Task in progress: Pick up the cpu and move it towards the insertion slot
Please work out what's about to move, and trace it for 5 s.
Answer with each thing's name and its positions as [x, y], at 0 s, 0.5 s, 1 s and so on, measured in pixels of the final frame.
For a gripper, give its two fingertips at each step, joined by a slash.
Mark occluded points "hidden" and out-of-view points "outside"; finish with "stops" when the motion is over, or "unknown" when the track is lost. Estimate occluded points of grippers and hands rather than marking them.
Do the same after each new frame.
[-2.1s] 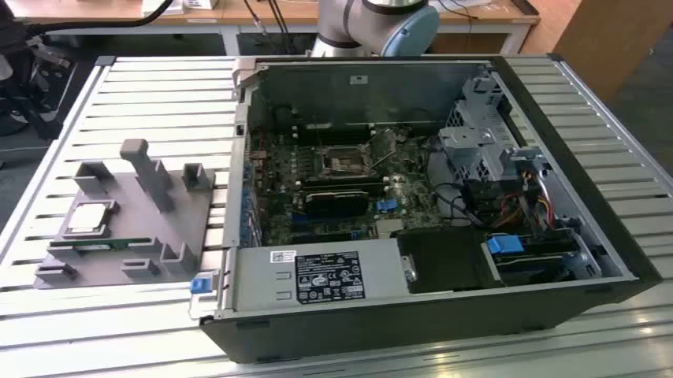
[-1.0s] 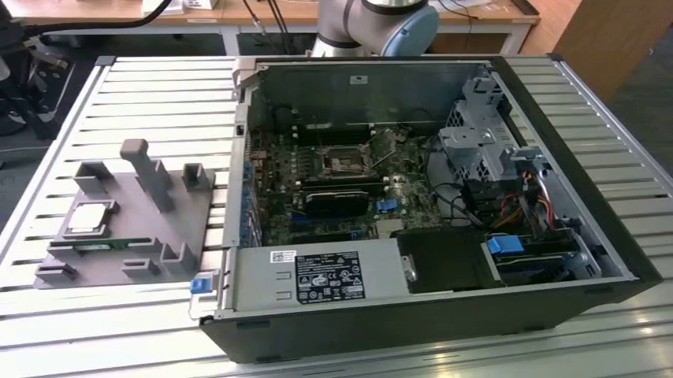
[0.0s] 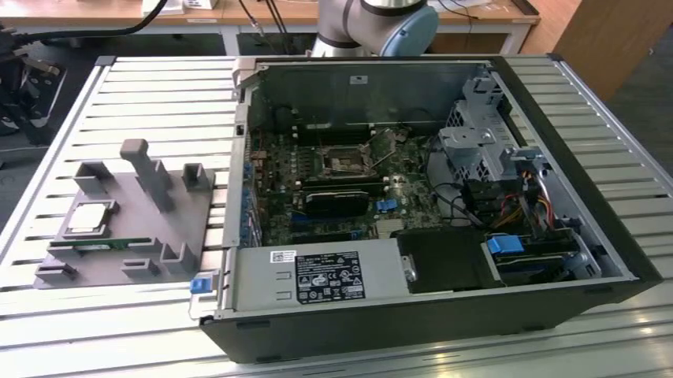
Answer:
gripper: [42, 139]/[42, 139] [41, 140]/[40, 140] [43, 154]/[43, 154] [52, 161]/[45, 161] [53, 162]/[45, 162] [54, 164]/[41, 165] [61, 167]/[31, 169] [68, 171]/[24, 173] [74, 174]/[25, 177] stops

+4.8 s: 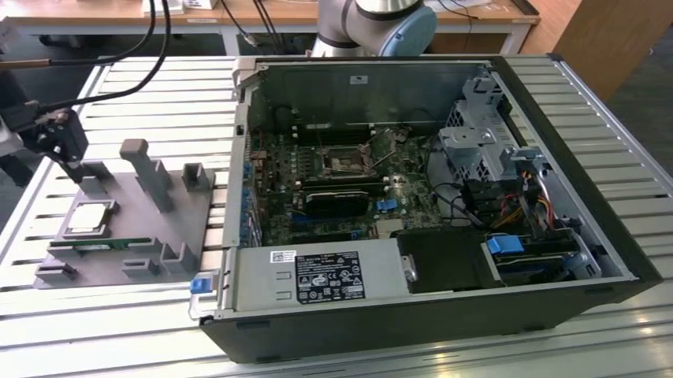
gripper: [76, 177]/[28, 180] [78, 179]/[29, 182] [79, 181]/[32, 184] [81, 182]/[33, 185] [82, 184]/[35, 187] [84, 186]/[37, 189] [85, 188]/[39, 191] [86, 189]/[40, 192] stops

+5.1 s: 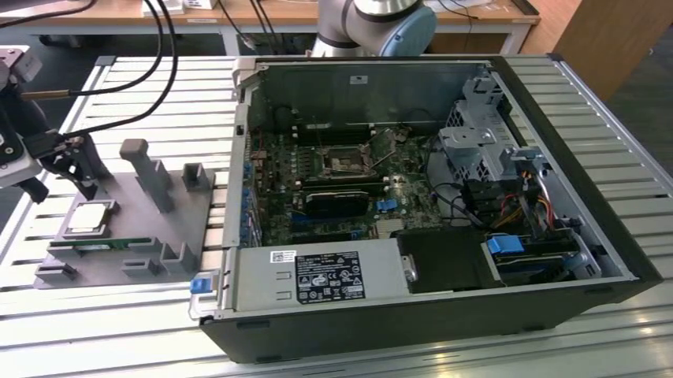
gripper: [89, 194]/[44, 197] [92, 198]/[47, 200] [94, 200]/[49, 202] [95, 202]/[51, 204] [96, 203]/[52, 205] [97, 204]/[53, 206] [98, 206]/[55, 208] [99, 207]/[56, 209] stops

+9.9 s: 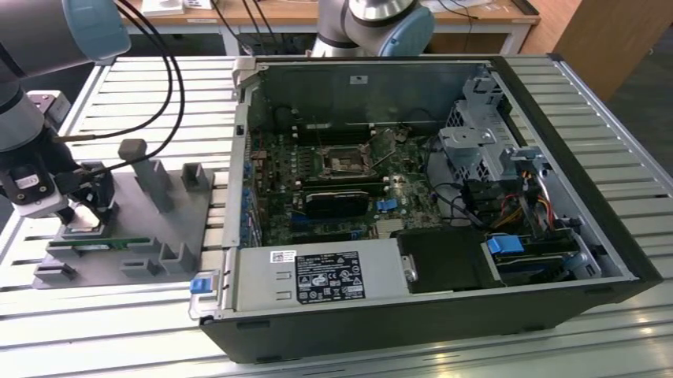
silver square CPU: [85, 216] [83, 214] [81, 212] [77, 208] [74, 205] [73, 203] [71, 202] [69, 200] stops
gripper: [102, 218]/[72, 219] [101, 216]/[70, 217] [98, 213]/[66, 214] [94, 209]/[62, 210] [92, 206]/[60, 207] [91, 205]/[59, 206] [89, 203]/[57, 204] [87, 200]/[54, 201] stops

